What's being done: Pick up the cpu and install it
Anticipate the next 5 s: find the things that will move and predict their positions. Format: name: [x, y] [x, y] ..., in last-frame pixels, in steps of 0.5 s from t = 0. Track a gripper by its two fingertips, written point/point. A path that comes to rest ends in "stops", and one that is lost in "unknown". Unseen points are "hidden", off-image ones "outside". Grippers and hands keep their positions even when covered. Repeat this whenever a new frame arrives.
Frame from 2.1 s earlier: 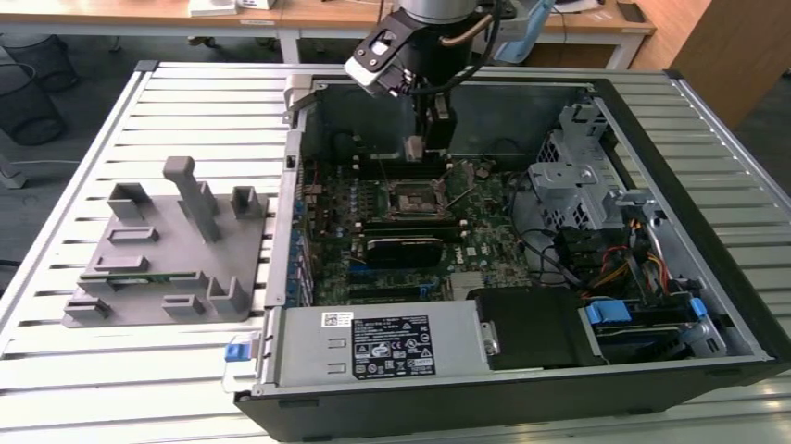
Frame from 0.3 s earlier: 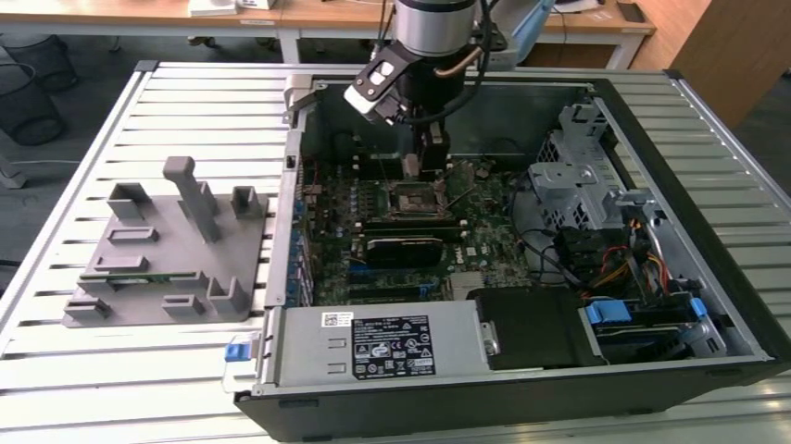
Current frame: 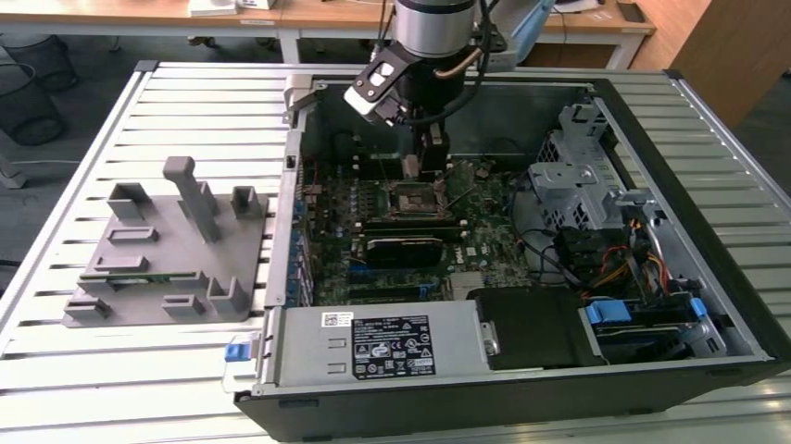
square silver CPU: [418, 165] [417, 169] [417, 173] [417, 179] [417, 181] [417, 182] [417, 183] [417, 185] [417, 188] stops
gripper: [424, 184]/[420, 161] [424, 186]/[419, 163] [423, 193]/[418, 170] [422, 197]/[418, 174] [422, 199]/[418, 176] [422, 200]/[418, 177] [422, 201]/[417, 178] [421, 203]/[417, 180] [421, 206]/[417, 183] stops

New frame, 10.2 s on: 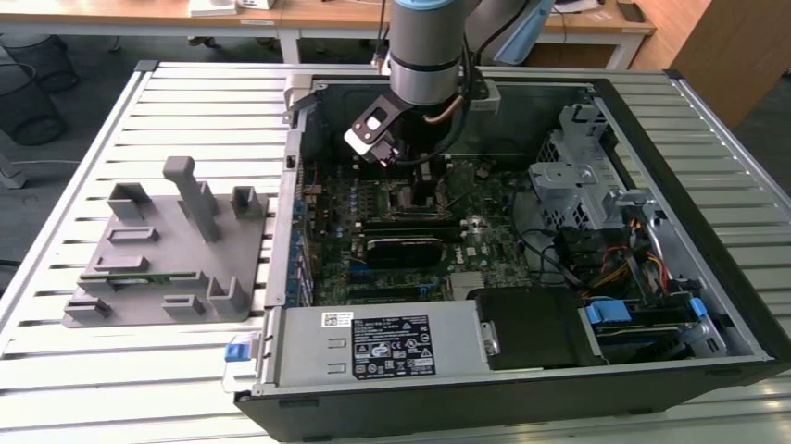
gripper: [418, 208]/[414, 186] [417, 202]/[415, 190] [416, 196]/[416, 194] [416, 194]/[416, 194] [416, 193]/[416, 193] [416, 192]/[416, 192] [417, 191]/[417, 191] [417, 189]/[417, 189] [417, 187]/[417, 186] [418, 179]/[418, 179] [420, 168]/[420, 168]

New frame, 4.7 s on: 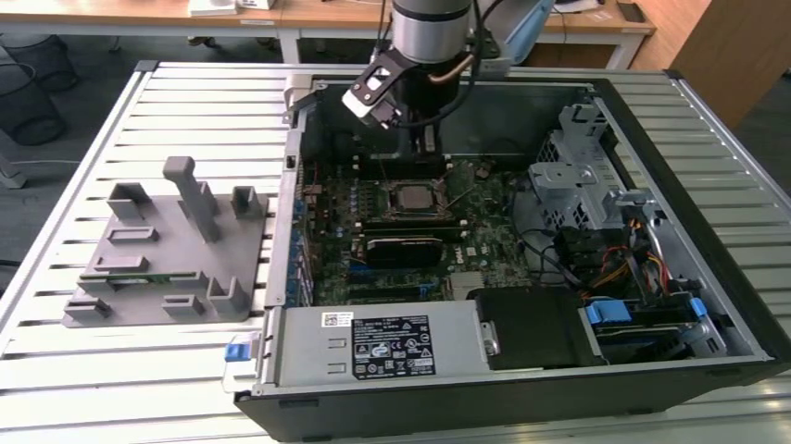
gripper: [419, 174]/[419, 174] [420, 167]/[420, 167] [420, 170]/[420, 170] [424, 171]/[424, 171] [430, 171]/[430, 170] [433, 171]/[433, 171] [440, 171]/[440, 171] [446, 171]/[446, 171] [450, 171]/[450, 171] [458, 171]/[458, 170] [464, 171]/[464, 170]

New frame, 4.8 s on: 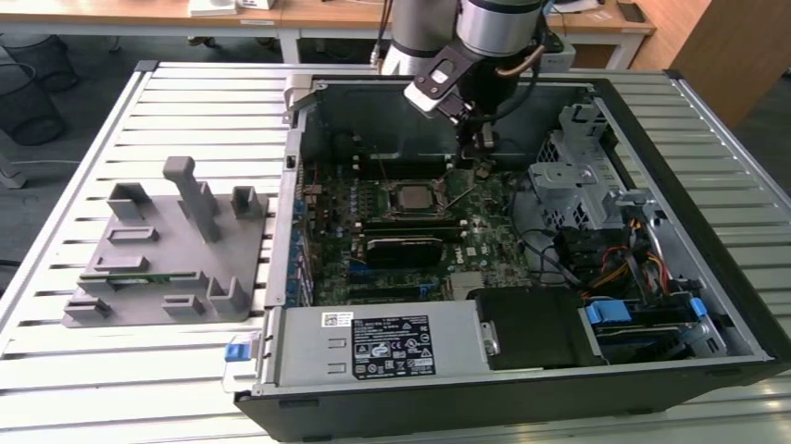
gripper: [462, 171]/[462, 170] [467, 170]/[467, 170] [471, 170]/[471, 170] [474, 171]/[474, 170] [476, 171]/[476, 171] [478, 170]/[478, 170] [480, 171]/[480, 170] [482, 172]/[482, 172] [482, 174]/[481, 174] stops

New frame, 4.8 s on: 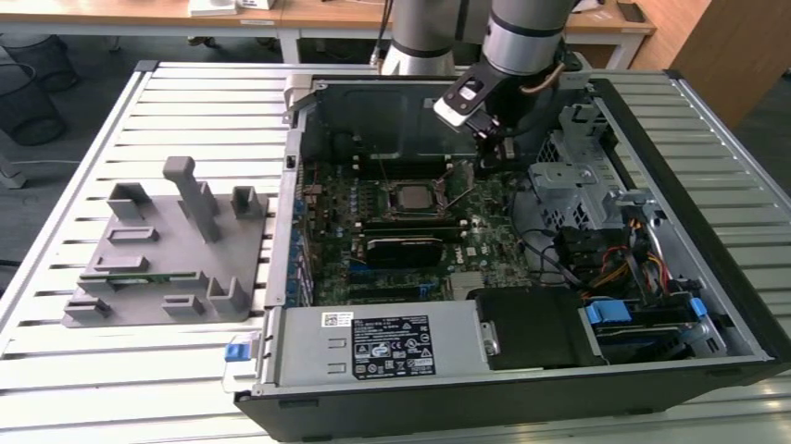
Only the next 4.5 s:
metal CPU socket load plate: [459, 181] [454, 180] [450, 179] [445, 179] [440, 178] [428, 186] [418, 194] stops
gripper: [480, 178]/[480, 178] [476, 178]/[476, 178] [469, 178]/[469, 178] [462, 178]/[462, 178] [455, 179]/[455, 178] [450, 179]/[450, 179] [447, 181]/[447, 180] [442, 183]/[442, 182] [434, 184]/[434, 184] [426, 184]/[425, 184]

